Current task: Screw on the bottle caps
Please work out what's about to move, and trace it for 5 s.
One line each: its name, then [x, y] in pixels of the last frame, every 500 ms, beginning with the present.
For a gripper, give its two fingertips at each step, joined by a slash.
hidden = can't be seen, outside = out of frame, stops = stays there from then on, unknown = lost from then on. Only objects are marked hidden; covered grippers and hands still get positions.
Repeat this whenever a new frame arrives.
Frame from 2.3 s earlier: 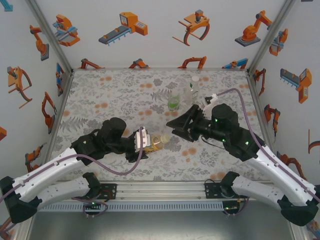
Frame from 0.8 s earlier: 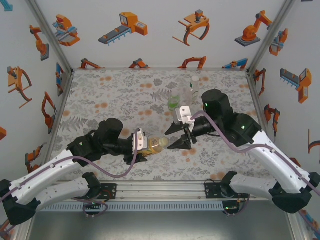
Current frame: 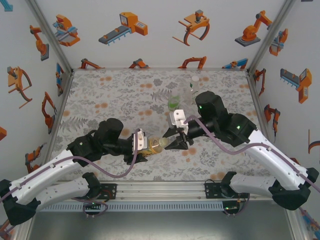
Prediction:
yellow-labelled tea bottle: [151, 146] [151, 146] [150, 146] [150, 144] [151, 143] [151, 146] [151, 147] [150, 146] [149, 145] [150, 142] [151, 138]
pale yellow bottle cap: [164, 142] [163, 142] [163, 142] [162, 140] [163, 137] [165, 142] [164, 143] [163, 141] [161, 139] [160, 135] [160, 129]
robot's left gripper: [152, 145]/[152, 157] [152, 146]/[152, 158] [150, 146]/[150, 157] [149, 143]/[150, 155] [151, 142]/[152, 153] [152, 145]/[152, 157] [152, 147]/[152, 158] [152, 147]/[152, 159] [150, 145]/[151, 156] [148, 142]/[150, 153] [153, 138]/[154, 150]
robot's right gripper: [162, 145]/[160, 135] [161, 143]/[160, 136] [159, 136]/[162, 132] [164, 129]/[168, 131] [164, 128]/[168, 127] [166, 141]/[167, 130] [163, 146]/[161, 133] [160, 143]/[159, 135] [158, 130]/[161, 127] [161, 122]/[165, 123] [160, 111]/[164, 107]

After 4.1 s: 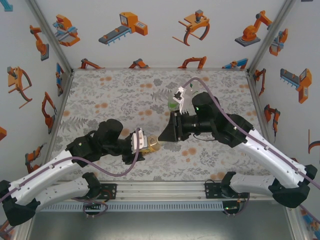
yellow-labelled tea bottle: [149, 145] [150, 141] [151, 137] [153, 134] [155, 133] [156, 131] [156, 119] [155, 113] [156, 117] [162, 112] [157, 101]
pale yellow bottle cap: [161, 139] [160, 134] [160, 128] [159, 123] [161, 122] [160, 119] [155, 102] [155, 97] [158, 100] [161, 94] [156, 84]
robot's left gripper: [149, 144]/[150, 156] [149, 140]/[151, 151] [155, 137]/[156, 149] [162, 131]/[160, 146] [165, 132]/[162, 146] [165, 131]/[163, 145] [164, 114]/[167, 127] [161, 108]/[167, 119] [160, 112]/[167, 132] [143, 117]/[153, 139] [131, 124]/[143, 142]
robot's right gripper: [158, 127]/[162, 126] [160, 119]/[164, 120] [164, 108]/[168, 101] [166, 120]/[165, 105] [165, 120]/[162, 106] [162, 117]/[160, 107] [156, 95]/[159, 89] [155, 88]/[161, 83] [158, 94]/[163, 88] [160, 88]/[166, 83] [151, 81]/[156, 77]

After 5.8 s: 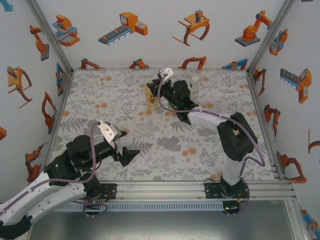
robot's left gripper: [127, 128]/[139, 145] [128, 128]/[140, 145] [128, 127]/[141, 143] [123, 117]/[140, 129] [102, 114]/[120, 120] [93, 117]/[111, 119] [98, 114]/[115, 116] [99, 110]/[115, 112] [99, 113]/[115, 115] [98, 115]/[114, 117] [94, 111]/[110, 111]
robot's right gripper: [148, 78]/[153, 75] [149, 82]/[154, 79] [147, 83]/[157, 77] [165, 79]/[183, 69] [199, 99]/[217, 94] [215, 110]/[233, 110] [216, 112]/[233, 114] stops

